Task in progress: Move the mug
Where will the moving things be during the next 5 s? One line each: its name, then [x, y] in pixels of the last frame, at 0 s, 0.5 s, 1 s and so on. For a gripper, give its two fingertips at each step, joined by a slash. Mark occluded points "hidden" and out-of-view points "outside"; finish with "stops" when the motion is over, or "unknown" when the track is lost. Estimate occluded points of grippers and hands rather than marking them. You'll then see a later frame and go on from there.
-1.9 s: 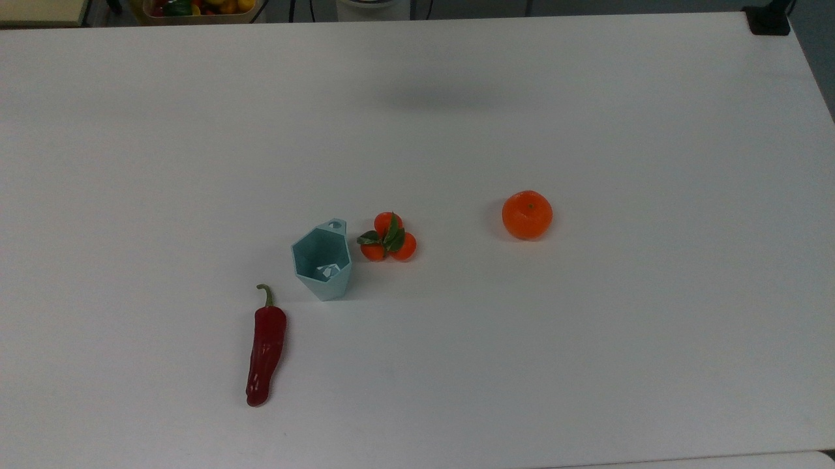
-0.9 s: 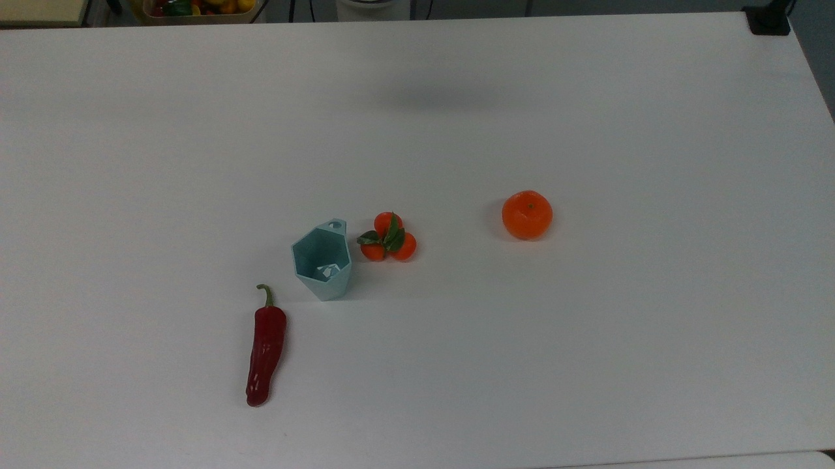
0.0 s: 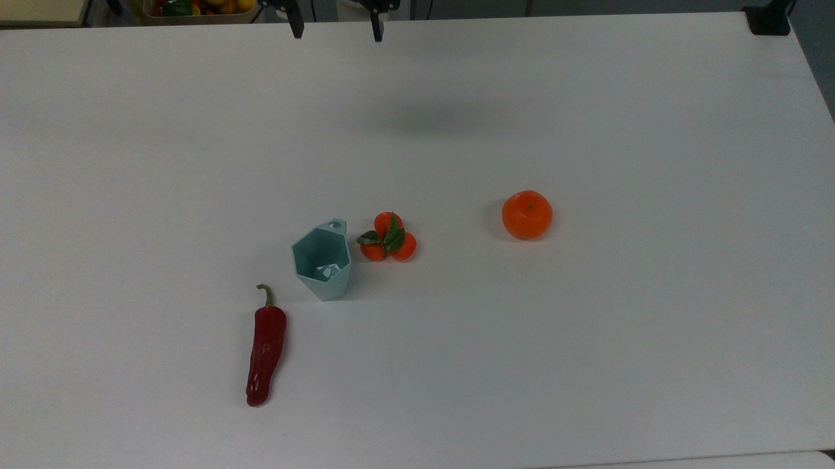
light blue hexagonal mug: [322, 261] [322, 261] [322, 261] [322, 261] [322, 261] [322, 261] [323, 262] [325, 264] [314, 255] [302, 200] [307, 98]
gripper: [303, 37]/[375, 40] [293, 97]/[361, 106] [292, 160]/[355, 173] [304, 198]/[362, 215] [314, 220]/[369, 235] [326, 229]/[357, 238] [329, 232]/[351, 238] [332, 233]/[347, 237] [324, 225]/[340, 229] [314, 174]/[331, 178] [316, 65]/[335, 68]

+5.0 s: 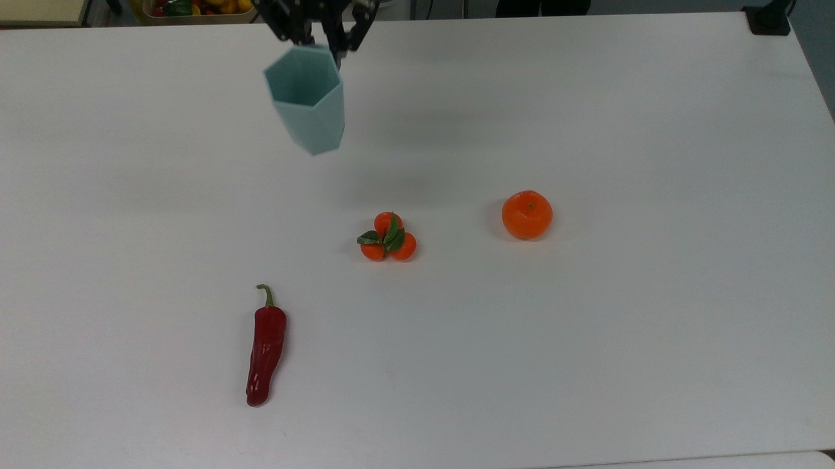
light blue hexagonal mug: [307, 99] [326, 59] [324, 74] [320, 103] [325, 114] stops
gripper: [316, 67]/[334, 70] [322, 30]/[339, 30] [316, 46]/[331, 45] [316, 79]/[330, 78] [319, 91]/[333, 91] [319, 93]/[333, 92] [311, 94]/[343, 92] [297, 88]/[350, 86] [276, 25]/[341, 23] outside outside

